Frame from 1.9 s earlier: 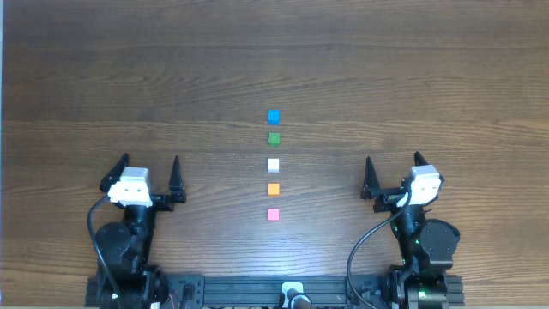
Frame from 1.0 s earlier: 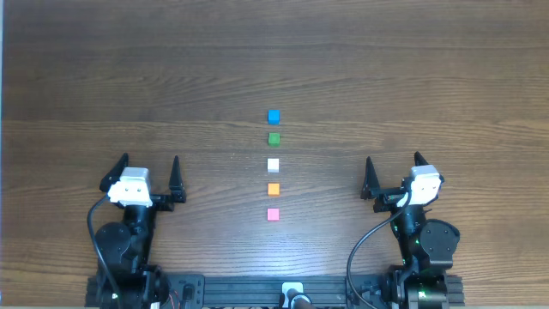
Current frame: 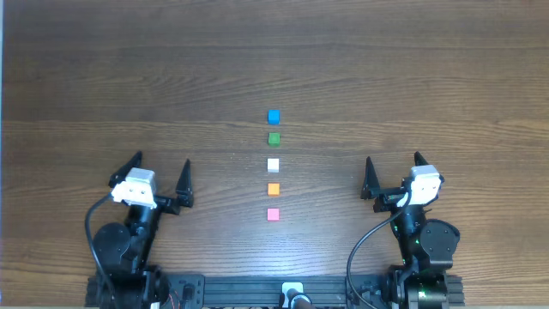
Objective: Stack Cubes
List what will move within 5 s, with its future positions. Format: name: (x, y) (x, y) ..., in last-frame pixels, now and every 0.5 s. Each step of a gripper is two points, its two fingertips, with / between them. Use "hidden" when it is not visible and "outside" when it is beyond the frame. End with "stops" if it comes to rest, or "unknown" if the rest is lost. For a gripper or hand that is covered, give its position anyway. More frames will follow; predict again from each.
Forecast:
robot's left gripper: (143, 154)/(187, 162) (148, 152)/(189, 163) (190, 156)/(228, 150) (251, 194)/(294, 189) (256, 226)/(297, 220) (254, 227)/(291, 221) (255, 219)/(292, 220) (254, 219)/(288, 221) (254, 220)/(286, 221) (258, 219)/(286, 219) (261, 218)/(283, 218)

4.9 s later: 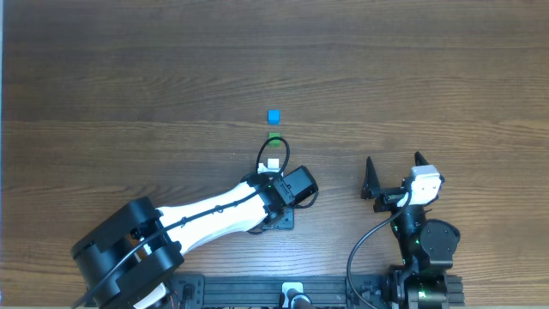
robot's left gripper: (261, 218)/(283, 219) (263, 218)/(281, 218) (267, 218)/(280, 218) (269, 218)/(278, 218) (273, 206)/(282, 206) (279, 159)/(288, 158) (277, 159)/(286, 158) (274, 166)/(283, 165) stops

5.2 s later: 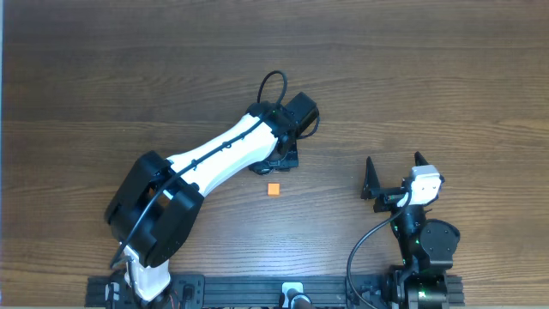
robot's left gripper: (269, 166)/(278, 165) (269, 167)/(277, 166) (268, 166)/(276, 166) (269, 165)/(277, 165) (269, 165)/(278, 164) (267, 167)/(281, 166) (268, 167)/(280, 166) (267, 167)/(281, 166) (257, 170)/(293, 168) (258, 190)/(294, 189) (265, 193)/(292, 192)

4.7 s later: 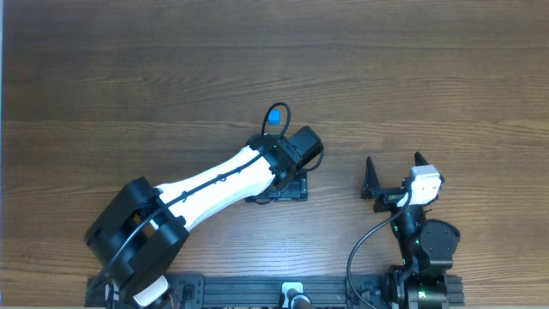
robot's left gripper: (261, 193)/(296, 193) (266, 194)/(292, 193) (267, 196)/(287, 195) (269, 195)/(283, 194) (271, 195)/(281, 194) (271, 195)/(280, 194) (265, 187)/(275, 187) (270, 150)/(280, 148) (271, 160)/(281, 159) stops

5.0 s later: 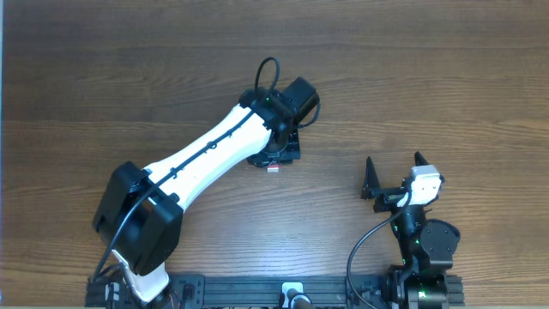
robot's left gripper: (272, 160)/(281, 159) (271, 162)/(280, 160) (270, 163)/(279, 162) (270, 163)/(279, 162) (269, 164)/(279, 163) (269, 164)/(279, 163) (269, 164)/(279, 163) (268, 164)/(279, 163) (260, 164)/(286, 162) (256, 148)/(296, 141) (190, 69)/(239, 55)

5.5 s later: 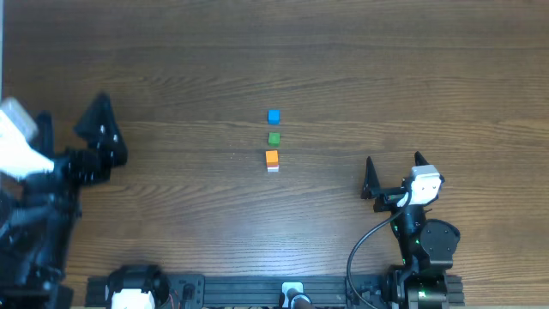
robot's left gripper: (47, 112)/(103, 95) (99, 159)/(148, 156) (135, 160)/(178, 164) (143, 155)/(187, 163) stops
robot's right gripper: (370, 158)/(414, 153) (370, 158)/(414, 153) (370, 158)/(414, 153) (370, 158)/(414, 153) (370, 158)/(414, 153) (373, 153)/(420, 147) (385, 150)/(441, 136) (328, 115)/(375, 95) (251, 123)/(293, 112) (255, 132)/(293, 124) (255, 138)/(291, 130)

